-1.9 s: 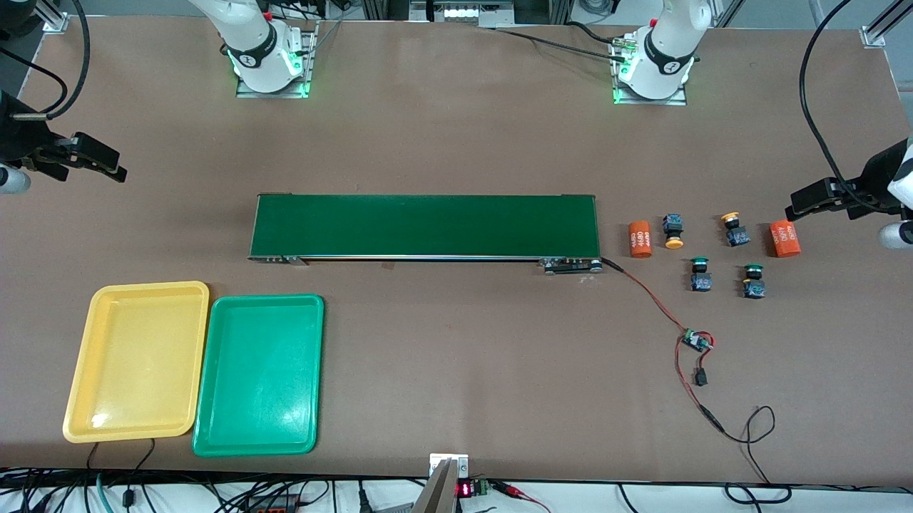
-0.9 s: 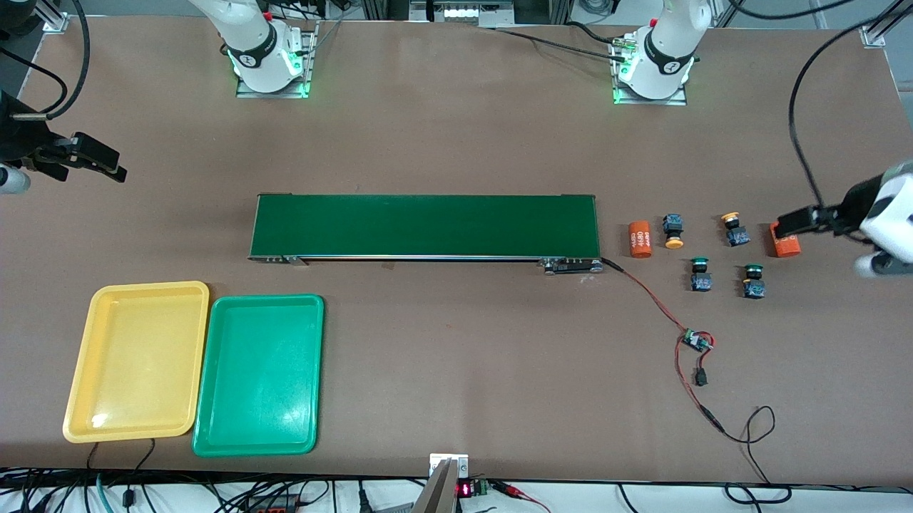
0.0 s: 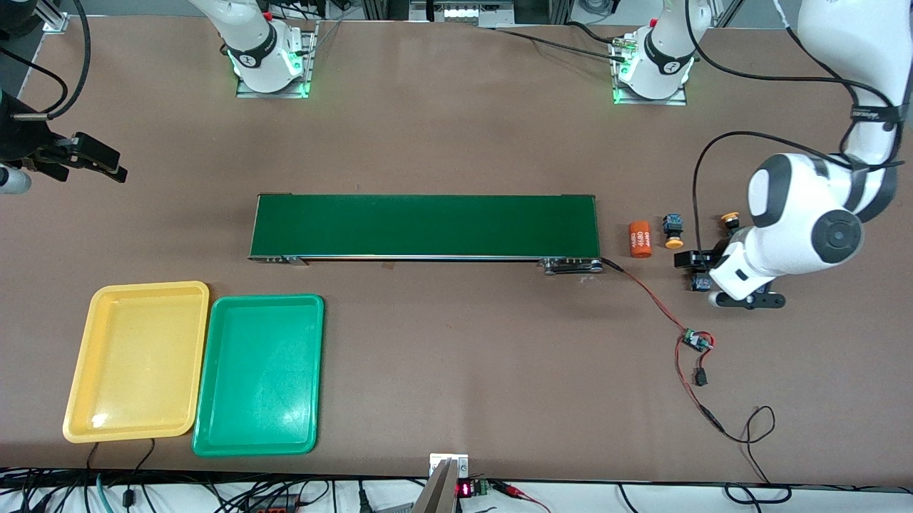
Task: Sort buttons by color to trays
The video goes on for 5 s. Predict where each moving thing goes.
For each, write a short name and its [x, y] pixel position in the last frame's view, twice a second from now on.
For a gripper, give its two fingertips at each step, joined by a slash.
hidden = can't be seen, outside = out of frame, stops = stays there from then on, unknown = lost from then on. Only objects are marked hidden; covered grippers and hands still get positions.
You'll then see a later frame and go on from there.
orange cylinder: [641, 239] [641, 239] [641, 239] [641, 239] [641, 239] [643, 242] [607, 229] [578, 231] [556, 226] [546, 221] [537, 218]
robot's left gripper: [678, 264]/[718, 264] [645, 250]/[682, 254] [636, 243]/[672, 248] [630, 240]/[663, 244] [633, 240]/[651, 242] [637, 242]/[656, 249] [596, 219]/[611, 234] [579, 220]/[583, 239] [553, 216]/[553, 235] [566, 213]/[569, 251] [691, 250]/[716, 286]

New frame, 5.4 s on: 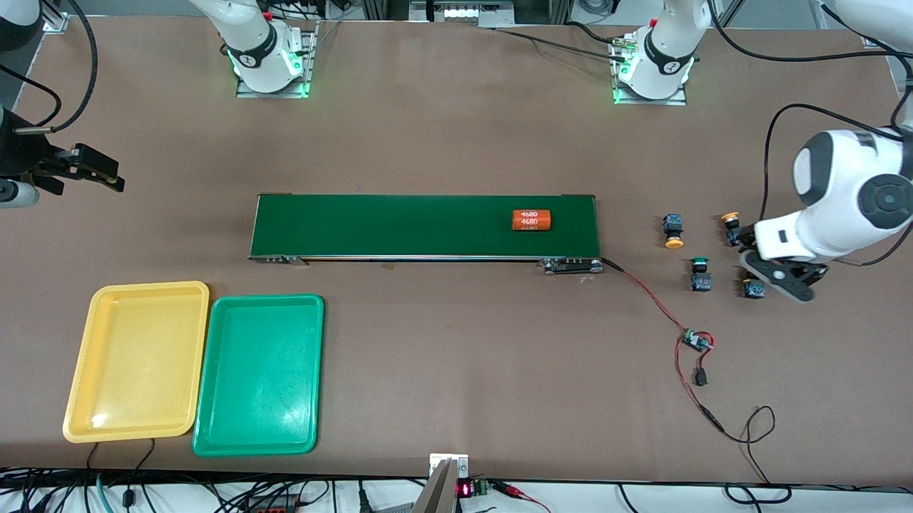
orange cylinder: [531, 219] [522, 219] [514, 219] [505, 219] [497, 219] [488, 219] [480, 219] [472, 219] [464, 219] [456, 219] [447, 219]
orange cylinder: hidden [785, 238] [785, 238] [783, 237] [777, 239] [731, 250] [672, 245] [613, 239] [569, 232] [558, 227] [549, 223]
robot's left gripper: [743, 250]/[782, 276] [785, 244]/[828, 244] [778, 240]/[815, 235] [768, 239]/[796, 235] [766, 235]/[785, 236] [725, 238]/[747, 250] [611, 218]/[622, 236] [591, 227]/[595, 247] [572, 222]/[573, 241] [563, 214]/[564, 238] [622, 236]/[635, 273]

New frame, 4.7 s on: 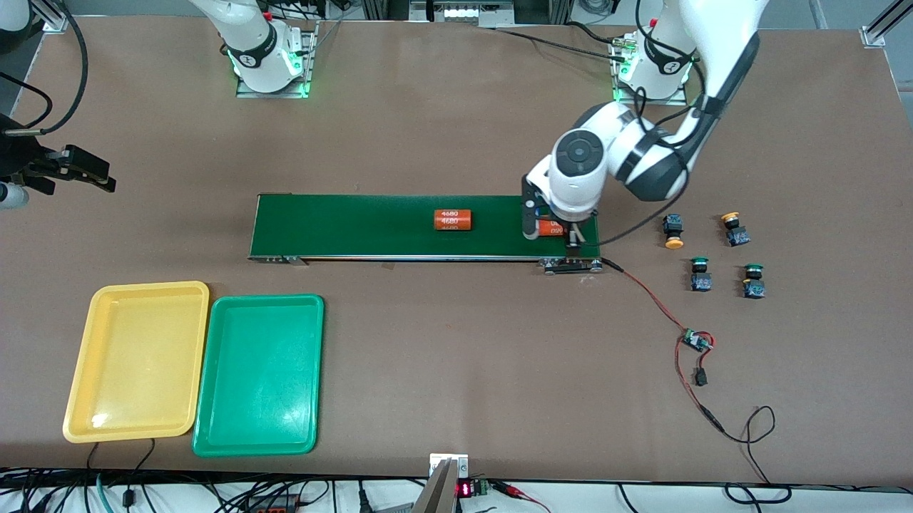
orange cylinder: [452, 219] [444, 219] [435, 219] [427, 219] [419, 219] [410, 219] [403, 219] [394, 219] [386, 219] [379, 219] [370, 219]
orange cylinder: [555, 227] [545, 220] [537, 219] [529, 219] [520, 219] [512, 219] [504, 219] [496, 219] [488, 219] [480, 219] [472, 219]
yellow push button: [673, 231] hidden [673, 231] [673, 231] [673, 231] [673, 231] [671, 231] [664, 229] [638, 223] [589, 211] [566, 214]
robot's left gripper: [570, 215]/[572, 249] [657, 249]/[677, 285] [680, 251]/[715, 273] [663, 231]/[701, 237] [659, 221]/[695, 223] [653, 217]/[688, 219] [657, 217]/[679, 218] [661, 222]/[676, 223] [631, 220]/[648, 224] [583, 208]/[599, 211] [561, 205]/[576, 207]
robot's right gripper: [55, 189]/[110, 187] [53, 189]/[110, 187] [53, 189]/[110, 187] [53, 188]/[110, 186] [53, 188]/[110, 186] [54, 187]/[110, 185] [67, 189]/[123, 185] stops

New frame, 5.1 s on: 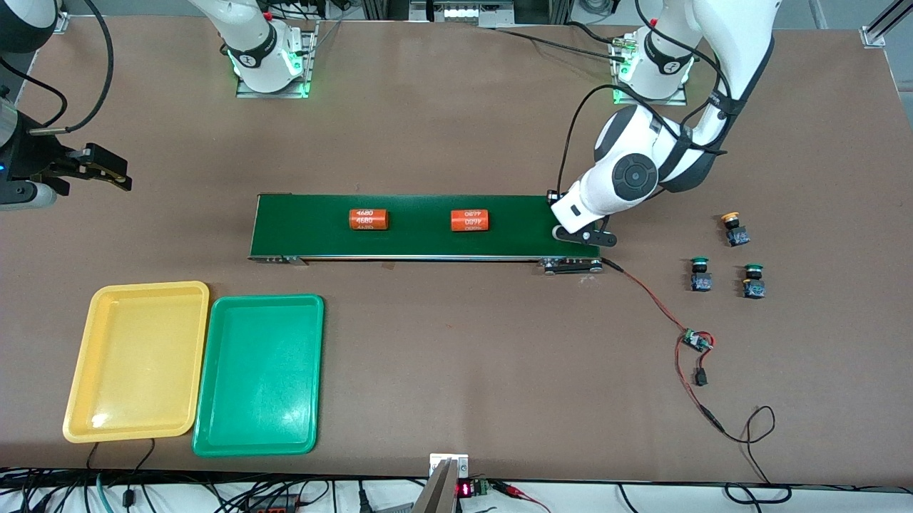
orange cylinder: [368, 219] [360, 219] [352, 219] [344, 219] [336, 219] [327, 218] [319, 218] [311, 218] [302, 218] [294, 218] [285, 218]
orange cylinder: [469, 219] [461, 219] [453, 219] [445, 219] [436, 219] [428, 219] [419, 219] [412, 219] [402, 219] [394, 219] [385, 219]
yellow push button: [562, 217] [556, 224] [549, 224] [541, 224] [533, 224] [525, 224] [516, 224] [509, 224] [499, 224] [491, 224] [484, 224]
yellow push button: [735, 229] [735, 229] [735, 229] [735, 229] [735, 229] [735, 229] [735, 229] [732, 229] [728, 235] [666, 240] [589, 221]
robot's left gripper: [557, 206]/[573, 208] [555, 213]/[592, 218] [661, 237]/[696, 228] [708, 222]/[742, 211] [717, 223]/[753, 214] [722, 233]/[758, 224] [717, 233]/[750, 226] [724, 231]/[740, 227] [721, 235]/[738, 236] [656, 242]/[674, 245] [582, 226]/[598, 231]
robot's right gripper: [70, 190]/[126, 186] [70, 190]/[126, 186] [76, 190]/[133, 185] [72, 190]/[130, 185] [70, 190]/[128, 186] [73, 193]/[130, 189] [68, 193]/[125, 189] [68, 193]/[125, 189] [75, 197]/[131, 193] [84, 205]/[138, 202] [85, 204]/[138, 201]

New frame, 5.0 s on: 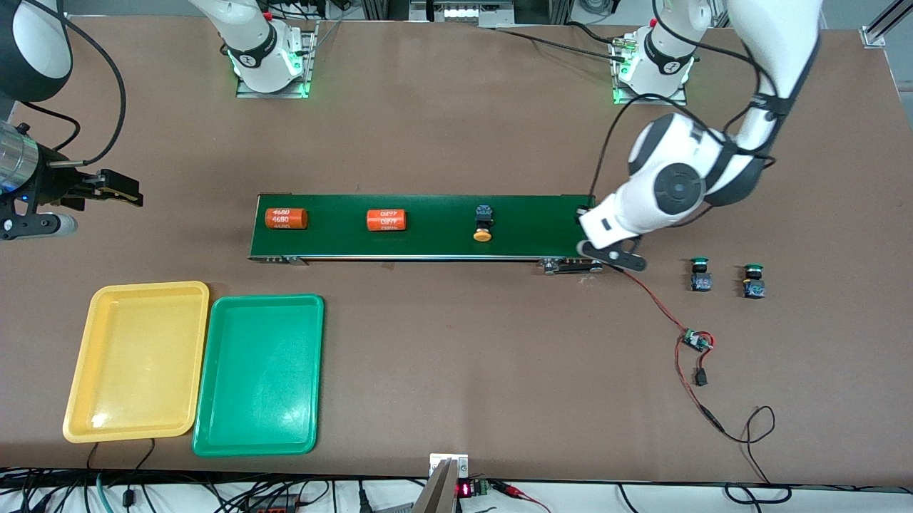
orange cylinder: [285, 218] [277, 218] [268, 218] [259, 220] [241, 227] [213, 235] stops
orange cylinder: [385, 219] [377, 219] [368, 219] [360, 219] [352, 219] [343, 219] [335, 219] [325, 219] [316, 219] [307, 219] [299, 219]
yellow push button: [484, 224] [474, 224] [465, 224] [457, 224] [449, 224] [440, 224] [431, 224] [422, 224] [412, 224] [394, 228] [353, 241]
yellow push button: [589, 221] hidden hidden hidden [532, 224] [523, 224] [515, 224] [506, 224] [498, 224] [488, 224] [480, 224]
green push button: [700, 274] [700, 274] [700, 274] hidden hidden [700, 274] [699, 274] [689, 270] [642, 252] [578, 226] [564, 225]
robot's left gripper: [582, 226]/[599, 231] [552, 225]/[567, 230] [540, 220]/[560, 227] [570, 244]/[608, 251] [666, 271]/[702, 269] [685, 278]/[722, 277] [681, 276]/[710, 275] [686, 275]/[703, 275] [632, 253]/[651, 256] [575, 229]/[593, 232] [544, 224]/[561, 226]
robot's right gripper: [85, 204]/[138, 201] [89, 206]/[142, 202] [104, 204]/[154, 201] [131, 203]/[179, 200] [200, 194]/[245, 196] [262, 182]/[306, 186] [327, 195]/[368, 199] [366, 200]/[406, 203] [377, 202]/[416, 205] [391, 215]/[426, 217] [392, 224]/[409, 225]

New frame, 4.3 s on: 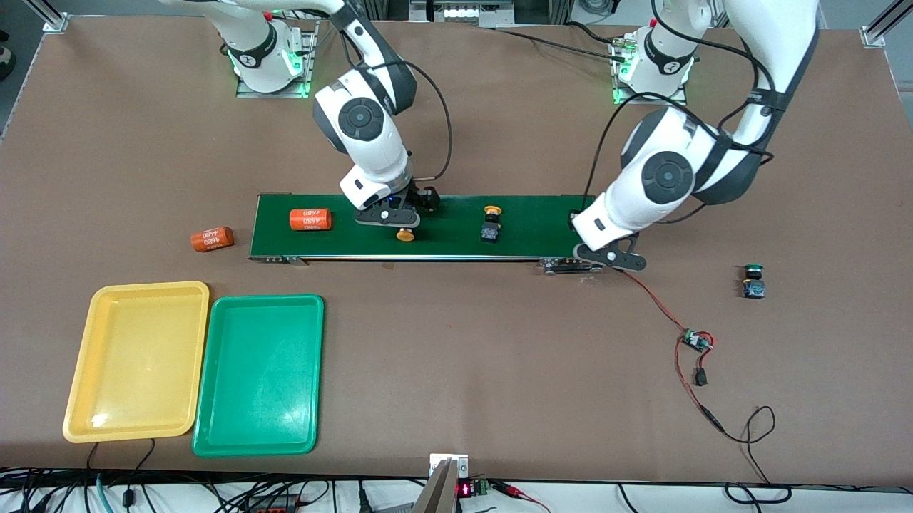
orange cylinder: [310, 219] [302, 219] [294, 219] [286, 219] [277, 219] [268, 218] [259, 218] [250, 218] [239, 218] [233, 218] hidden
yellow push button: [407, 224] [366, 237] [326, 251] [277, 271] [202, 313] [143, 348] [140, 353] stops
yellow push button: [491, 224] [482, 224] [474, 224] [466, 224] [456, 224] [447, 224] [439, 224] [431, 224] [422, 224] [414, 224] [406, 224]
green push button: [582, 227] [569, 226] [555, 225] [543, 224] [534, 224] [525, 224] [516, 224] [509, 224] [500, 224] [491, 224] [483, 224]
green push button: [753, 281] [753, 281] [753, 281] [753, 281] [753, 281] [753, 281] [753, 281] [753, 281] [750, 283] [705, 265] [634, 235]
robot's left gripper: [581, 232]/[599, 236] [550, 226]/[567, 229] [542, 222]/[563, 226] [580, 243]/[620, 244] [691, 264]/[728, 252] [747, 272]/[785, 265] [741, 278]/[777, 275] [736, 280]/[770, 280] [740, 282]/[755, 282] [707, 267]/[724, 271] [617, 226]/[634, 231]
robot's right gripper: [389, 210]/[426, 213] [390, 222]/[414, 224] [379, 233]/[397, 234] [251, 281]/[272, 283] [153, 328]/[174, 328] [140, 350]/[160, 349] [125, 354]/[152, 353] [136, 340]/[178, 336] [174, 302]/[216, 302] [246, 266]/[288, 267] [318, 239]/[359, 245]

